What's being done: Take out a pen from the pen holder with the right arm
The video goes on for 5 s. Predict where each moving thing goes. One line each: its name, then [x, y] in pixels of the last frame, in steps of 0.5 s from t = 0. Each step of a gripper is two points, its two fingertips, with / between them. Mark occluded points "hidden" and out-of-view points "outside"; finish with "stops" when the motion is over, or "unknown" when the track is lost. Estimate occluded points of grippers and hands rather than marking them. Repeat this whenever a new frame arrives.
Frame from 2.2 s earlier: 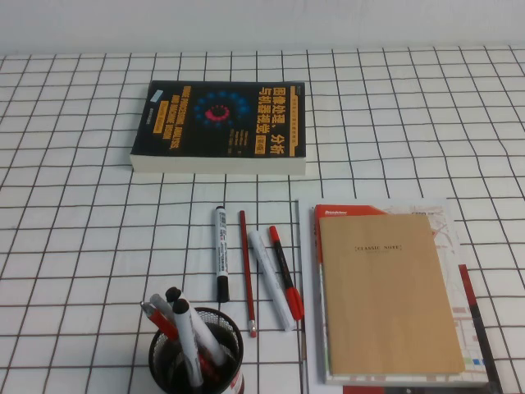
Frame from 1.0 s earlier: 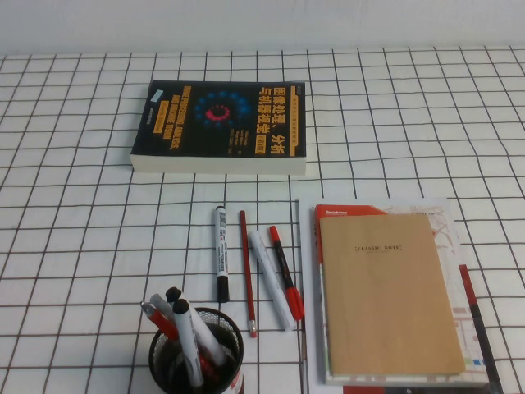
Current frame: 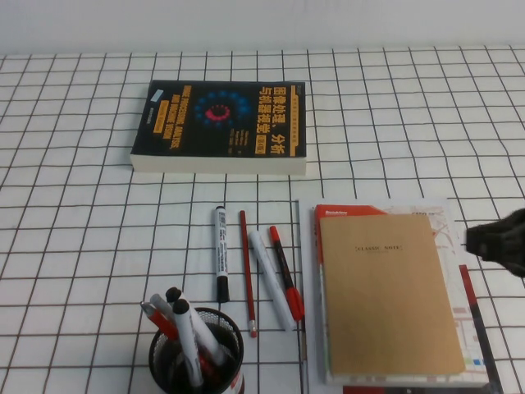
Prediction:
white marker with black cap: [189, 345] [189, 345] [189, 345] [189, 345] [189, 345] [189, 345] [189, 345] [189, 345] [185, 323] [196, 300] [215, 275]
white marker with black end: [198, 328] [198, 328] [198, 328] [198, 328] [198, 328] [198, 328] [198, 328] [198, 328] [191, 330] [187, 333] [185, 335]
red pen with clear cap: [177, 339] [177, 339] [177, 339] [177, 339] [177, 339] [177, 339] [177, 339] [177, 339] [173, 348] [171, 355] [171, 361]
grey pen: [183, 330] [183, 330] [183, 330] [183, 330] [183, 330] [183, 330] [183, 330] [183, 330] [178, 336] [175, 342] [173, 348]
black robot gripper: [468, 231]/[468, 249] [295, 281]/[309, 321] [251, 332]/[279, 385] [230, 339]/[223, 388] [208, 321]/[175, 367] [207, 305]/[170, 344] [205, 300]/[168, 332] [190, 307]/[174, 320] [186, 283]/[165, 298] [195, 257]/[174, 270] [214, 230]/[195, 238]

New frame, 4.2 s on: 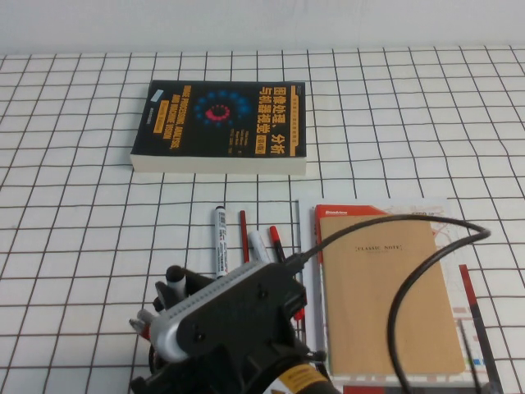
white marker with black cap: [184, 314] [203, 290] [223, 265] [238, 245] [235, 245] stops
red pen with clear cap: [171, 351] [171, 357] [171, 363] [171, 368] stops
grey pen: [176, 338] [174, 344] [172, 350] [170, 355] stops
black robot gripper: [185, 273]/[162, 290] [203, 246]/[183, 257] [221, 219]/[204, 225] [235, 196]/[221, 198] [235, 194]/[220, 195] [235, 191]/[220, 192] [301, 221]/[302, 243] [368, 255]/[380, 293] [395, 273]/[406, 310] outside outside

